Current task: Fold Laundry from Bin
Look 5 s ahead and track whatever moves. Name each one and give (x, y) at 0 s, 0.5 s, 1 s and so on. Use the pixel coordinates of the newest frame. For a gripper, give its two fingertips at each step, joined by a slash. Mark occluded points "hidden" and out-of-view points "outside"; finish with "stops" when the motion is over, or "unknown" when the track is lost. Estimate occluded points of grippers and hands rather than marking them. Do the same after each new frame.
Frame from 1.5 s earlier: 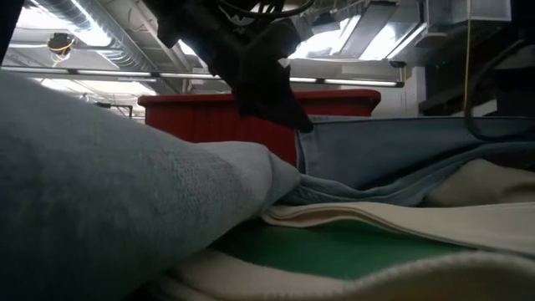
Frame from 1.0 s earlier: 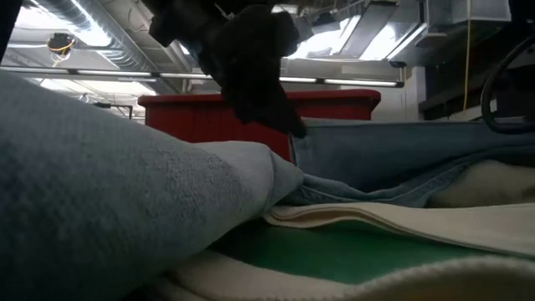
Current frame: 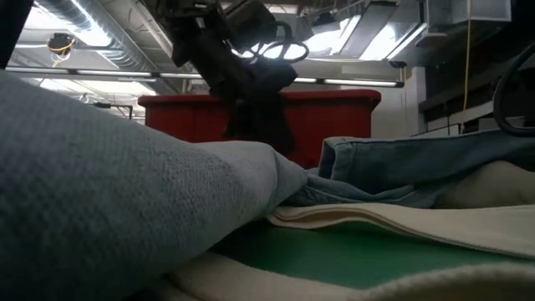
left gripper: (292, 151)/(268, 157) (304, 163)/(285, 166) (317, 174)/(302, 174) (290, 172)/(282, 172) (268, 171)/(262, 171) (265, 171)/(257, 171) (289, 160)/(279, 166) (320, 147)/(307, 159) (350, 133)/(335, 151) (357, 160)/(344, 171) (344, 162)/(334, 168)

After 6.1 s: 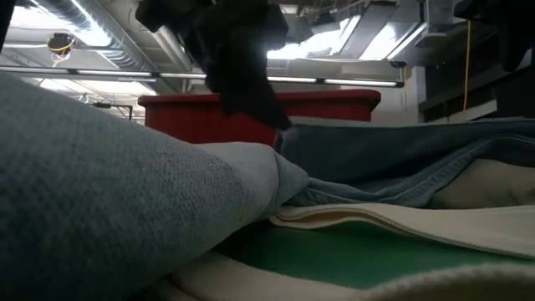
light blue jeans: (191, 178) (185, 181) (183, 181) (183, 181) (182, 182) (179, 182) (177, 183) (178, 183) (180, 181) (182, 179) (185, 177)
left gripper: (289, 127)/(285, 130) (282, 160)/(277, 161) (280, 148)/(274, 155) (284, 119)/(278, 136) (289, 115)/(280, 132) (289, 115)/(280, 132) (289, 115)/(280, 132) (289, 116)/(281, 132) (290, 116)/(282, 133) (290, 117)/(282, 134) (291, 111)/(283, 128)

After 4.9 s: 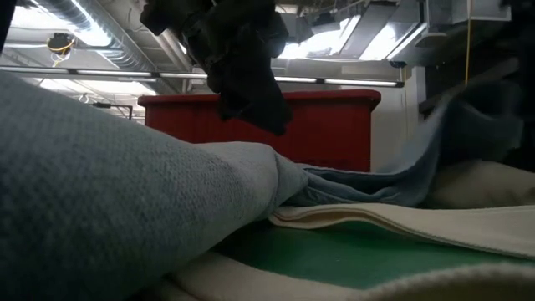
light blue jeans: (184, 178) (187, 173) (189, 170) (189, 170) (189, 170) (191, 170) (192, 169) stops
left gripper: (291, 118)/(283, 135) (292, 84)/(284, 101) (307, 48)/(297, 61) (341, 17)/(328, 22) (377, 31)/(362, 29) (424, 33)/(407, 29) (439, 33)/(419, 29) (445, 35)/(427, 32) (438, 41)/(431, 39) stops
right gripper: (489, 110)/(485, 105) (410, 77)/(406, 72) (366, 60)/(362, 55) (385, 64)/(381, 59) (435, 58)/(430, 53) (450, 48)/(445, 43) (445, 34)/(441, 29) (443, 23)/(438, 19) (452, 22)/(444, 16) (478, 43)/(463, 32) (501, 92)/(477, 79)

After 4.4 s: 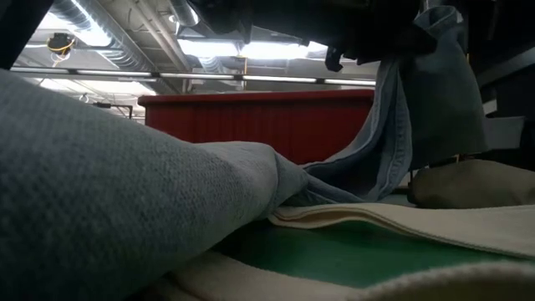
light blue jeans: (195, 167) (195, 167) (195, 167) (195, 167) (195, 167) (191, 167) (179, 167) (172, 166) (167, 164) (160, 163) (148, 162)
left gripper: (436, 45)/(431, 43) (436, 45)/(431, 42) (436, 44)/(431, 42) (436, 44)/(431, 42) (435, 44)/(430, 42) (427, 41)/(422, 38) (400, 21)/(395, 19) (348, 13)/(342, 11) (317, 8)/(311, 6) outside (184, 30)/(178, 28)
right gripper: (472, 29)/(460, 18) (497, 88)/(475, 75) (510, 108)/(484, 96) (502, 128)/(482, 124) (490, 146)/(478, 137) (470, 131)/(466, 126) (433, 70)/(428, 65) (363, 61)/(359, 56) (313, 55)/(309, 50) (276, 58)/(272, 53) (219, 67)/(216, 62)

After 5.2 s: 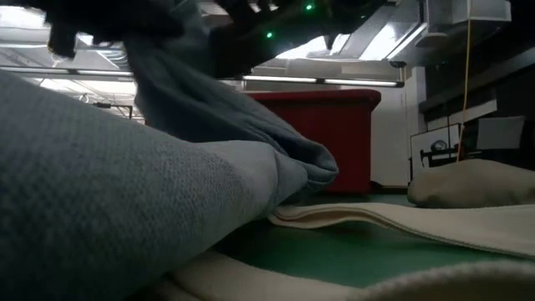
light blue jeans: (143, 162) (133, 165) (124, 168) (119, 167) (116, 165) (115, 164) (113, 162) (113, 159) (118, 161) (120, 161) (130, 166)
left gripper: (184, 30)/(178, 28) (155, 55)/(149, 53) (130, 75)/(124, 72) (115, 78)/(109, 75) (108, 69)/(100, 66) (98, 58)/(81, 56) (79, 44)/(56, 43) (33, 24)/(17, 29) outside outside outside
right gripper: (196, 71)/(193, 66) (177, 80)/(174, 75) (160, 87)/(158, 82) (149, 84)/(149, 76) (142, 75)/(145, 63) (137, 69)/(141, 58) (133, 56)/(139, 47) (141, 25)/(149, 20) (193, 48)/(199, 44) (231, 135)/(237, 132) (258, 171)/(263, 168)

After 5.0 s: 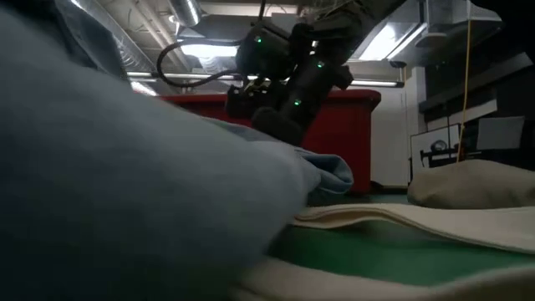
light blue jeans: (130, 166) (147, 169) (150, 167) (156, 164) (155, 163) (159, 163) (176, 165) (184, 165) stops
right gripper: (258, 171)/(263, 168) (296, 173)/(301, 171) (286, 128)/(291, 127) (281, 102)/(286, 102) (294, 138)/(299, 136) (305, 171)/(310, 169) (347, 168)/(352, 166) (325, 127)/(330, 127) (287, 87)/(293, 90) (282, 82)/(288, 85) (282, 82)/(288, 85)

